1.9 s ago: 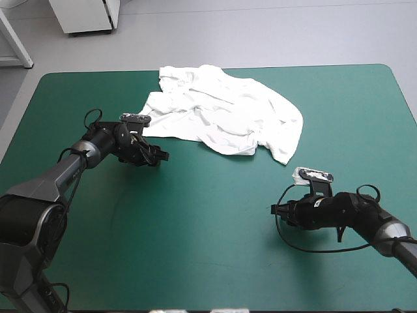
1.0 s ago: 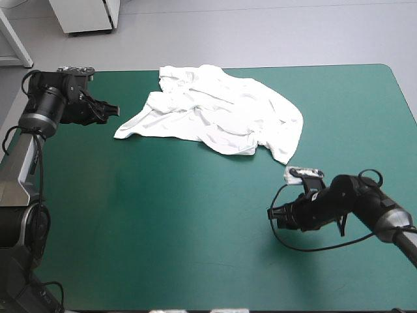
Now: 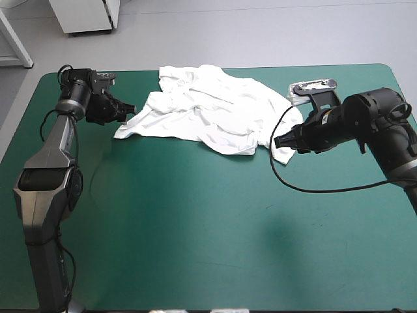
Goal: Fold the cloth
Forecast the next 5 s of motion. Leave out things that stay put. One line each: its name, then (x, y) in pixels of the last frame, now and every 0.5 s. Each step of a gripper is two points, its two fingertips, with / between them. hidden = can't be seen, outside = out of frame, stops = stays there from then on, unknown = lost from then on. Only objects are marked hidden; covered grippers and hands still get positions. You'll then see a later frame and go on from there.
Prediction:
white T-shirt: (218, 111) (218, 111) (218, 111) (218, 111) (218, 111) (218, 111) (211, 109) (205, 121) (205, 138) (207, 143) (227, 151)
left gripper: (107, 125)/(124, 124) (115, 134)/(130, 132) (128, 134)/(132, 132) (128, 133)/(132, 132) (128, 133)/(132, 132) (129, 132)/(133, 132) (123, 98)/(127, 97) (98, 43)/(102, 42) outside (86, 12)/(92, 9) (128, 66)/(132, 64)
right gripper: (299, 151)/(317, 152) (297, 149)/(315, 151) (294, 146)/(313, 148) (286, 148)/(308, 148) (276, 157)/(294, 157) (281, 158)/(290, 159) (291, 123)/(295, 125) (325, 58)/(328, 63) outside (321, 31)/(324, 37) (306, 68)/(310, 71)

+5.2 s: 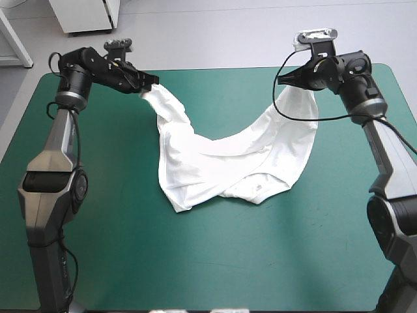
white T-shirt: (236, 154) (236, 156) (236, 156) (235, 155) (235, 155) (235, 155) (235, 155) (234, 155) (231, 154) (231, 154) (231, 138)
left gripper: (147, 90)/(150, 88) (148, 94)/(152, 92) (142, 92)/(148, 89) (135, 88)/(144, 84) (132, 87)/(144, 82) (161, 110)/(175, 107) (160, 120)/(171, 117) (157, 120)/(161, 119) (154, 119)/(158, 118) (154, 119)/(158, 118) (146, 95)/(150, 94)
right gripper: (299, 85)/(304, 87) (302, 105)/(306, 106) (304, 105)/(314, 106) (305, 101)/(323, 103) (306, 97)/(331, 99) (306, 98)/(331, 100) (306, 98)/(331, 100) (300, 119)/(323, 121) (288, 167)/(309, 167) (288, 171)/(300, 172) (299, 146)/(302, 148)

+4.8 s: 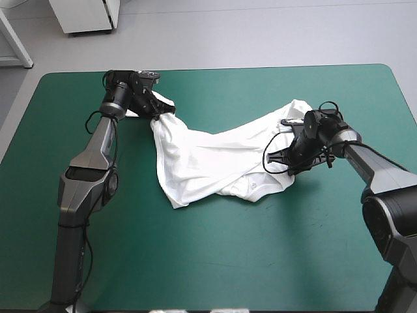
white T-shirt: (230, 154) (232, 122) (234, 89) (213, 89) (199, 110) (224, 144) (239, 159) stops
left gripper: (154, 119)/(158, 118) (137, 71)/(142, 69) (121, 22)/(126, 20) outside (70, 6)/(76, 1) (117, 65)/(122, 62) (147, 99)/(154, 97) (152, 98)/(161, 96) (153, 94)/(164, 92) (139, 86)/(151, 80) (143, 140)/(157, 139)
right gripper: (289, 173)/(293, 173) (309, 118)/(312, 120) (329, 63)/(332, 67) (355, 19)/(359, 25) (349, 52)/(352, 58) (324, 110)/(327, 114) (313, 125)/(321, 127) (309, 121)/(323, 123) (308, 119)/(328, 121) (325, 114)/(348, 117) (339, 109)/(364, 113)

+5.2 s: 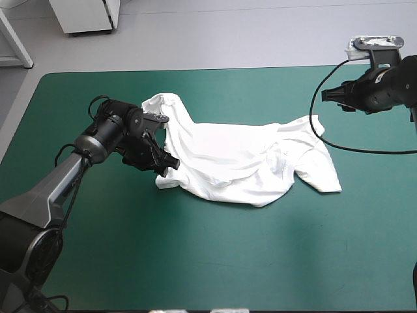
white T-shirt: (239, 157) (239, 157) (239, 157) (239, 157) (239, 157) (239, 157) (238, 151) (233, 126) (226, 117) (222, 144) (218, 170)
left gripper: (149, 174)/(164, 176) (156, 183)/(169, 185) (161, 186)/(168, 187) (162, 186)/(166, 186) (162, 186)/(166, 186) (162, 186)/(166, 186) (160, 157)/(164, 157) (139, 74)/(143, 72) (124, 24)/(128, 21) (139, 37)/(143, 35) (152, 50)/(157, 49)
right gripper: (343, 109)/(368, 113) (341, 117)/(365, 121) (338, 147)/(361, 150) (334, 171)/(355, 176) (329, 184)/(349, 189) (326, 187)/(338, 191) (326, 168)/(330, 171) (346, 102)/(350, 106) (361, 50)/(365, 54) (350, 53)/(354, 56) (339, 56)/(344, 59)

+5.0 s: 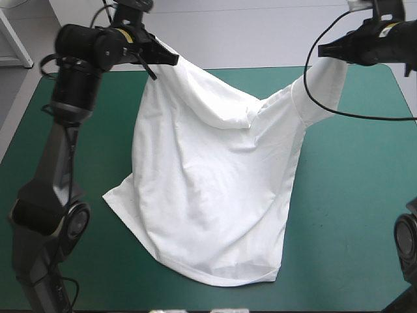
left gripper: (152, 50)/(157, 48) (152, 64)/(159, 63) (151, 79)/(161, 78) (145, 84)/(158, 83) (122, 67)/(136, 66) (98, 132)/(114, 133) (98, 172)/(115, 174) (94, 183)/(113, 186) (101, 191)/(118, 194) (106, 191)/(117, 194) (111, 192)/(116, 193)
right gripper: (340, 55)/(345, 58) (324, 71)/(334, 73) (307, 86)/(323, 88) (297, 97)/(318, 99) (307, 100)/(329, 103) (312, 136)/(328, 144) (313, 156)/(330, 164) (313, 156)/(330, 164) (314, 156)/(330, 164) (294, 197)/(305, 205) (272, 241)/(279, 249)

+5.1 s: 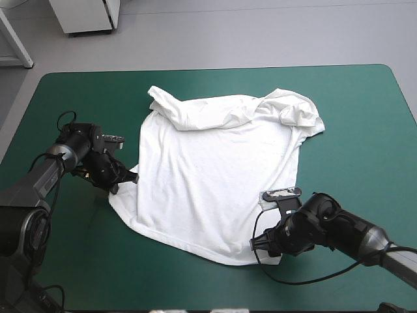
white T-shirt: (217, 170) (217, 169) (214, 142) (218, 105) (226, 124) (226, 114) (217, 49) (214, 57) (215, 90) (217, 113) (218, 129)
left gripper: (111, 192)/(115, 193) (111, 189)/(115, 190) (96, 135)/(99, 135) (57, 23)/(63, 20) outside outside outside (119, 25)/(123, 24) (128, 78)/(132, 77) (129, 130)/(134, 130) (125, 165)/(129, 165)
right gripper: (268, 248)/(274, 256) (272, 244)/(276, 247) (298, 165)/(301, 170) (370, 28)/(374, 35) outside outside outside (289, 47)/(293, 49) (285, 87)/(289, 88) (293, 145)/(297, 146) (302, 183)/(306, 184)

